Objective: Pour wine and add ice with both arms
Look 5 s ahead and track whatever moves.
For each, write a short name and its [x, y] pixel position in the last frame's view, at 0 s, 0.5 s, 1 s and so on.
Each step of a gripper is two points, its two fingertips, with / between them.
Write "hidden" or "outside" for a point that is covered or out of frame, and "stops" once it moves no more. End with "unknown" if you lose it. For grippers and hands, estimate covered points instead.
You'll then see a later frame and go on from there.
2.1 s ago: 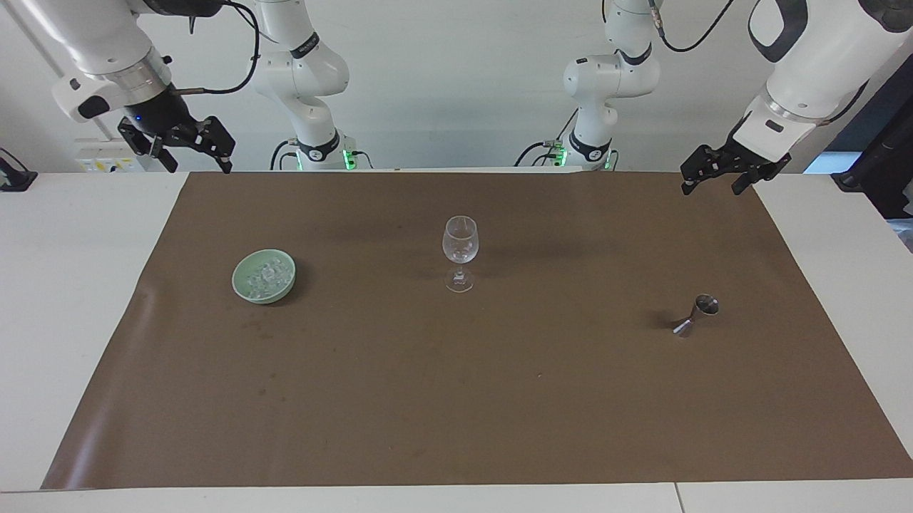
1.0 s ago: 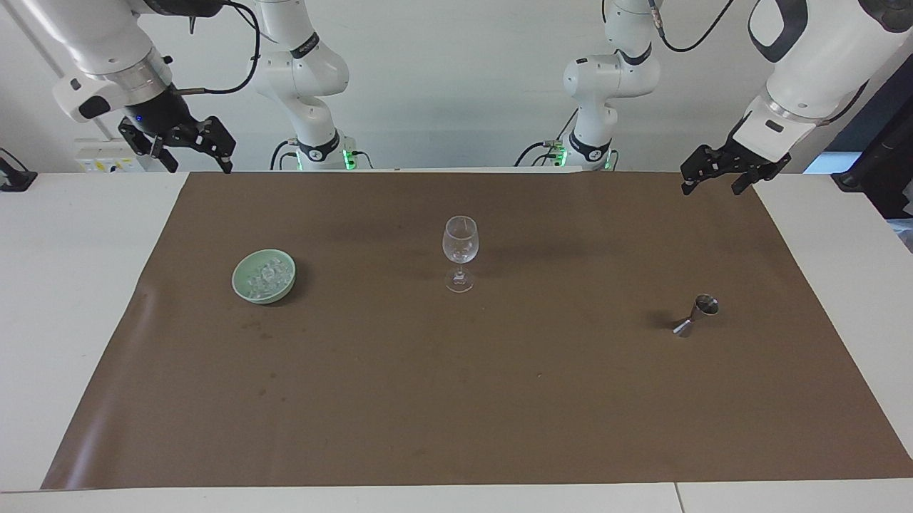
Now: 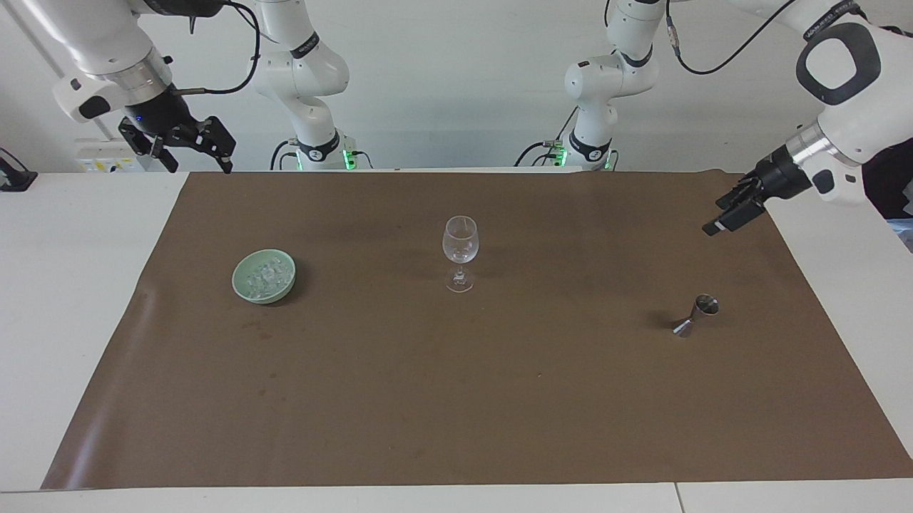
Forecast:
metal jigger: [695, 315] [695, 315] [695, 315] [695, 315] [695, 315] [695, 315] [695, 315] [695, 315] [695, 308] [693, 294] [643, 246]
robot's left gripper: [711, 234]/[721, 209] [757, 292]/[737, 259] [748, 322]/[725, 287] [747, 331]/[721, 296] [736, 330]/[708, 297] [707, 330]/[682, 297] [713, 335]/[684, 304] [706, 334]/[680, 306] [694, 325]/[687, 318] [692, 304]/[685, 296] [636, 256]/[632, 248]
robot's right gripper: [176, 168]/[227, 169] [176, 168]/[227, 169] [176, 168]/[227, 169] [176, 168]/[227, 169] [176, 168]/[227, 169] [176, 168]/[227, 169] [176, 168]/[227, 169] [176, 168]/[227, 169] [192, 195]/[241, 193] [221, 237]/[264, 232] [234, 267]/[273, 262]

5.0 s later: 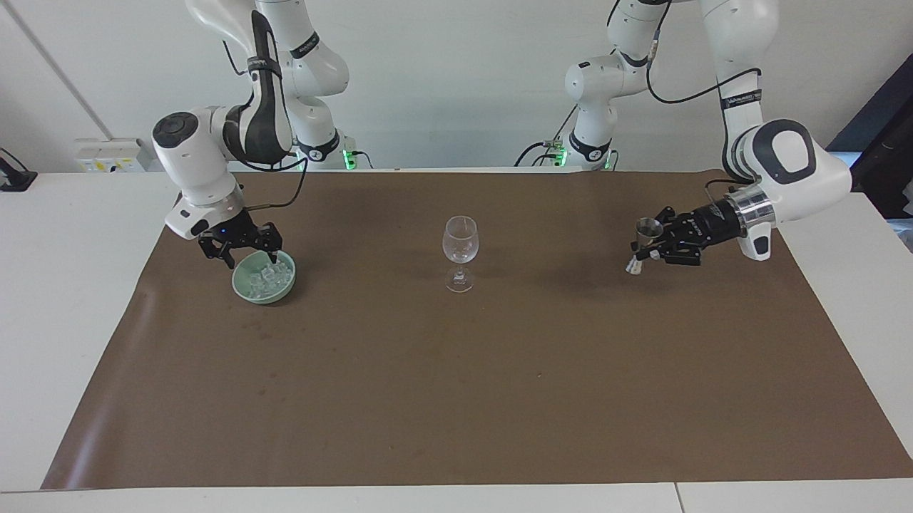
metal jigger: [642, 245] [559, 220] [513, 219] [501, 226] [496, 228] [495, 228] [494, 227] [497, 225] [494, 222] [500, 232] [545, 251]
clear ice cube: [267, 274] [267, 274] [267, 274] [267, 274] [267, 274] [267, 274] [267, 274] [267, 274] [266, 273] [269, 269] [353, 238]
robot's left gripper: [634, 255]/[630, 247] [553, 227]/[553, 218] [508, 232]/[508, 224] [504, 239]/[503, 231] [496, 239]/[496, 231] [497, 239]/[498, 231] [496, 237]/[498, 230] [500, 234]/[502, 227] [497, 230]/[500, 224] [499, 241]/[498, 234] [544, 263]/[542, 255]
robot's right gripper: [234, 267]/[272, 263] [243, 276]/[273, 272] [247, 276]/[275, 272] [256, 276]/[279, 272] [256, 276]/[279, 272] [257, 275]/[278, 272] [258, 275]/[277, 272] [261, 275]/[274, 273] [263, 275]/[273, 273] [260, 271]/[271, 270] [352, 235]/[363, 234]

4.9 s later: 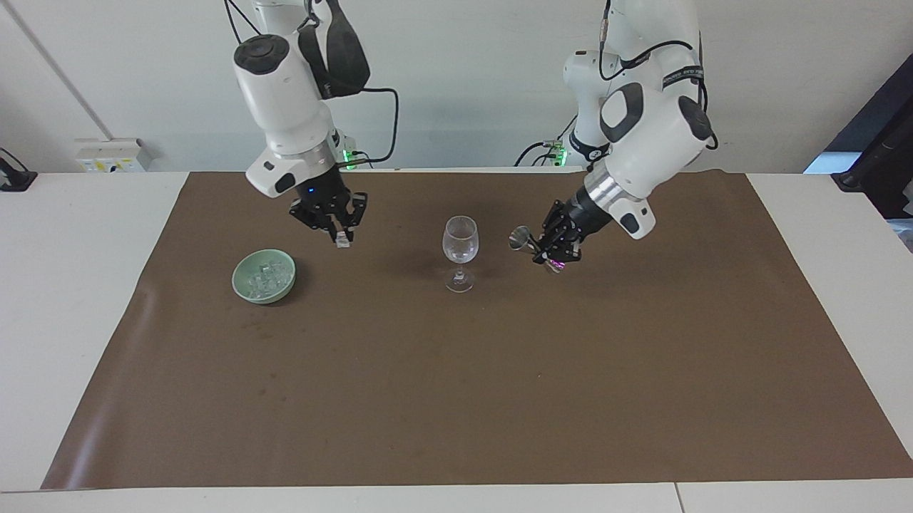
metal jigger: [536, 249] [613, 261] [671, 279] [695, 297] [690, 307] stops
clear ice cube: [342, 241] [440, 212] [466, 210] [464, 221] [463, 241] [461, 254] stops
robot's left gripper: [537, 261]/[535, 253] [610, 271]/[605, 263] [674, 295]/[667, 287] [694, 308]/[687, 300] [690, 317]/[683, 309] [692, 321]/[679, 307] [718, 315]/[691, 285] [765, 296]/[750, 268] [775, 248]/[777, 227] [719, 231]/[752, 222] [708, 209]/[754, 208]
robot's right gripper: [338, 240]/[350, 239] [442, 210]/[454, 209] [461, 211]/[471, 210] [459, 220]/[470, 219] [455, 221]/[472, 219] [413, 225]/[436, 224] [273, 186]/[322, 187] [189, 181]/[239, 181] [180, 169]/[229, 168] stops

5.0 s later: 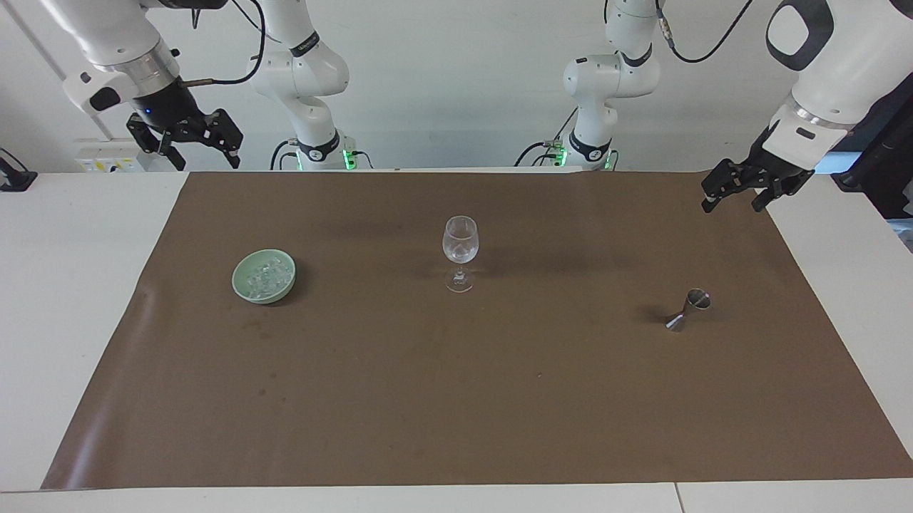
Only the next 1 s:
robot's left gripper: [709, 208]/[755, 207] [704, 179]/[751, 179] [700, 179]/[746, 179]

